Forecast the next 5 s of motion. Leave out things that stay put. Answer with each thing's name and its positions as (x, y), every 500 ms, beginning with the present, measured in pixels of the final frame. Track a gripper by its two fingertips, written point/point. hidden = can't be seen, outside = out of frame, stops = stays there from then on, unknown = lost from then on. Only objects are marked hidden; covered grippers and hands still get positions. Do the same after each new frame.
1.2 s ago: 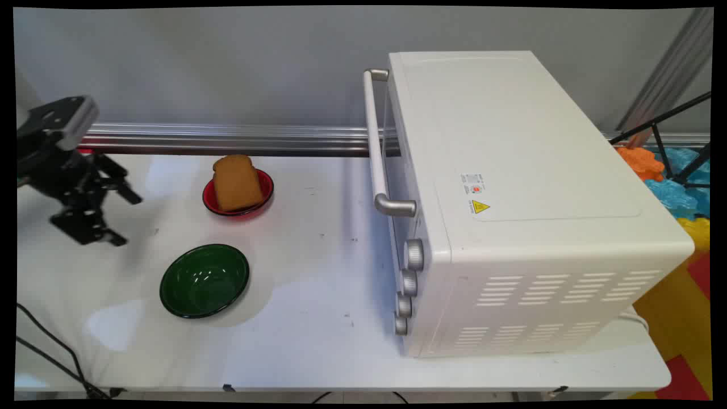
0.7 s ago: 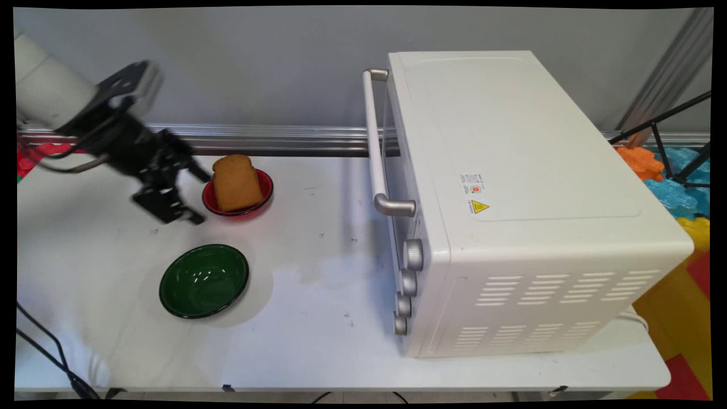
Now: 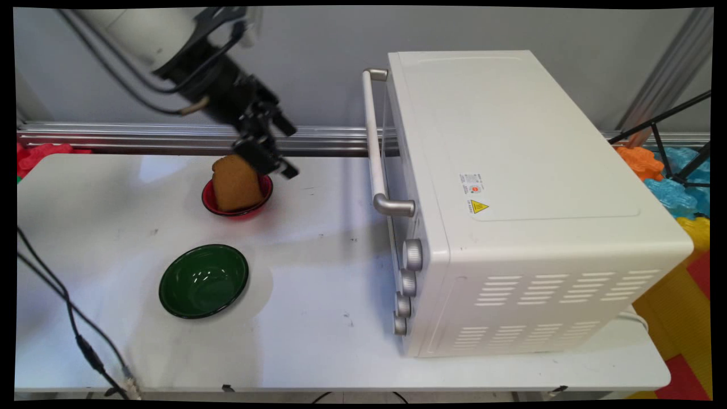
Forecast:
white toaster oven door with handle: (390, 180) (390, 180) (390, 180) (390, 180) (390, 180) (390, 180) (390, 180) (388, 180) (375, 183) (360, 189) (345, 197)
black robot gripper: (295, 174)/(293, 132) (341, 148)/(335, 106) (364, 139)/(357, 100) (375, 137)/(370, 104) (387, 136)/(383, 107) (393, 131)/(391, 117) (393, 134)/(391, 122) (390, 141)/(387, 129) (365, 152)/(364, 141) (339, 163)/(338, 152) (313, 173)/(313, 163)

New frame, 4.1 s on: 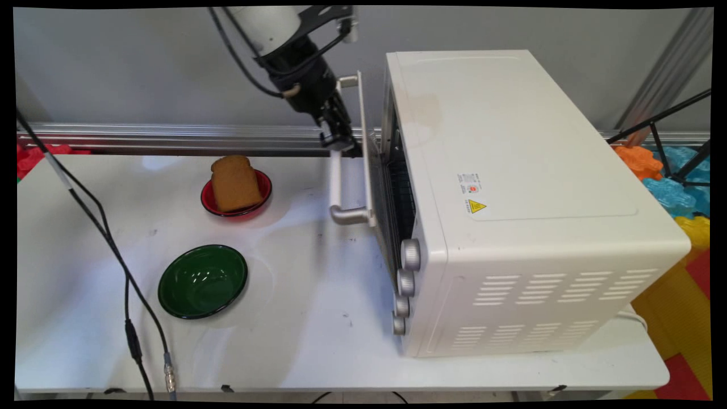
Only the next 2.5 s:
white toaster oven door with handle: (370, 184) (356, 191) (341, 199) (331, 205) (327, 210) (324, 215)
black robot gripper: (358, 156)/(357, 144) (332, 165)/(332, 155) (306, 175)/(306, 166) (287, 185)/(288, 176) (280, 193)/(282, 184) (274, 202)/(276, 193)

